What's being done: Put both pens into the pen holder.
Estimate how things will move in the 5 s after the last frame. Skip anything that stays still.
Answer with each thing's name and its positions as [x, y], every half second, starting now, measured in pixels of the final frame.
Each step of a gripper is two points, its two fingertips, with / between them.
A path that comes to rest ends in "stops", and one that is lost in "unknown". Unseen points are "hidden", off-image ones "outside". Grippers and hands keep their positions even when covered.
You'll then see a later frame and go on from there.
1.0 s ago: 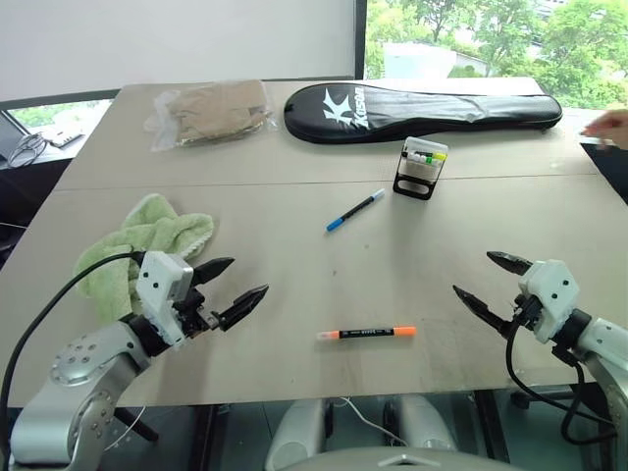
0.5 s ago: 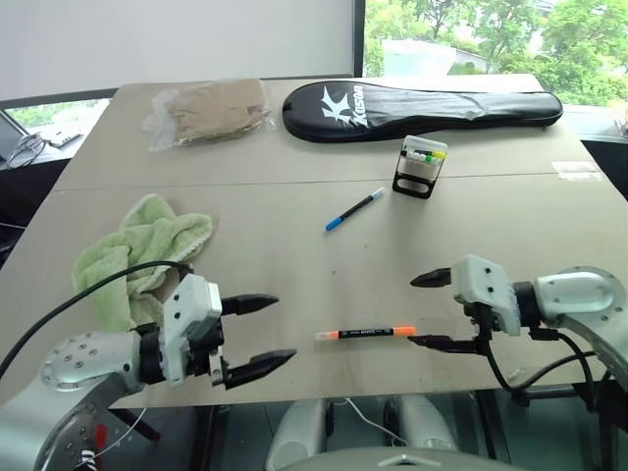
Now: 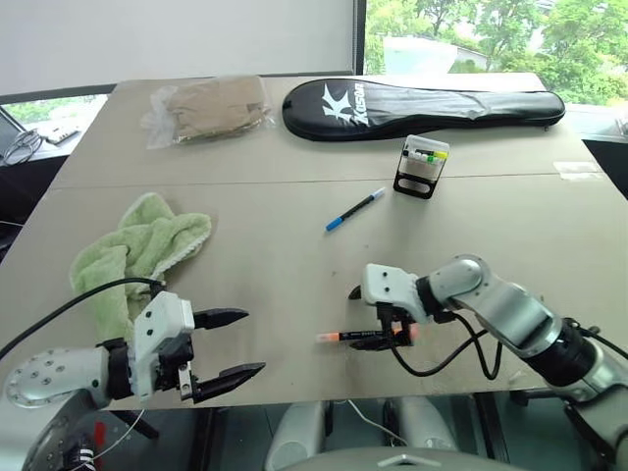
orange and black marker pen: [366, 334] [365, 323] [364, 314] [362, 305] [364, 293] [382, 276] [386, 269] [377, 270] [374, 269] [369, 268] [386, 81]
blue and black marker pen: [355, 210] [355, 210] [353, 209] [351, 208] [350, 207] [354, 207] [352, 208] [341, 209] stops
left gripper: [249, 313]/[266, 364] [241, 302]/[259, 349] [243, 303]/[262, 349] [244, 304]/[265, 348] [245, 303]/[267, 346] [245, 300]/[268, 342] [246, 298]/[269, 339] [246, 299]/[271, 339] [250, 301]/[275, 340] [255, 300]/[281, 338] [262, 238]/[294, 274]
right gripper: [348, 297]/[349, 345] [341, 319]/[341, 327] [346, 306]/[345, 320] [351, 293]/[350, 312] [356, 279]/[353, 307] [372, 266]/[371, 284] [372, 258]/[370, 281] [354, 258]/[346, 294] [351, 263]/[346, 294] [345, 255]/[339, 263] [389, 42]/[378, 45]

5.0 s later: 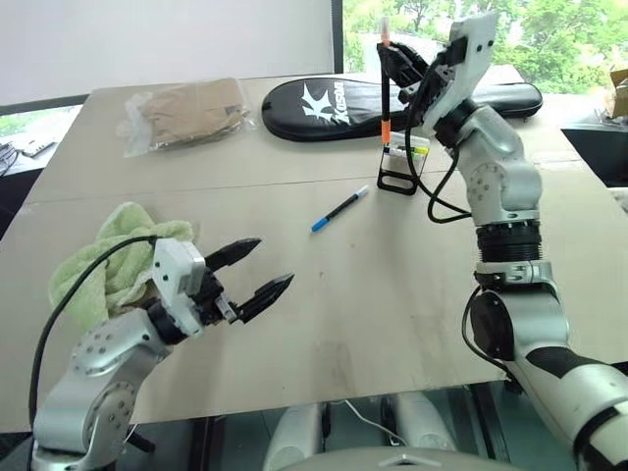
orange and black marker pen: [386, 81] [399, 80] [398, 100] [393, 156] [397, 167] [402, 167] [397, 166] [394, 166] [392, 166] [392, 166] hidden
blue and black marker pen: [341, 209] [333, 209] [333, 209] [335, 209] [341, 209] [348, 209] [351, 215] [353, 230] [435, 130] [428, 121] hidden
left gripper: [262, 238]/[294, 274] [274, 209]/[309, 245] [269, 209]/[306, 242] [266, 207]/[302, 237] [294, 202]/[322, 224] [325, 205]/[341, 218] [333, 230]/[335, 235] [335, 246]/[337, 252] [291, 197]/[306, 211] [300, 206]/[316, 221] [299, 206]/[316, 221]
right gripper: [389, 42]/[378, 45] [405, 44]/[394, 47] [402, 67]/[391, 70] [430, 75]/[388, 90] [437, 135]/[395, 158] [418, 208]/[385, 234] [368, 212]/[341, 220] [351, 201]/[347, 202] [447, 90]/[441, 92] [436, 84]/[425, 87] [407, 109]/[384, 120]

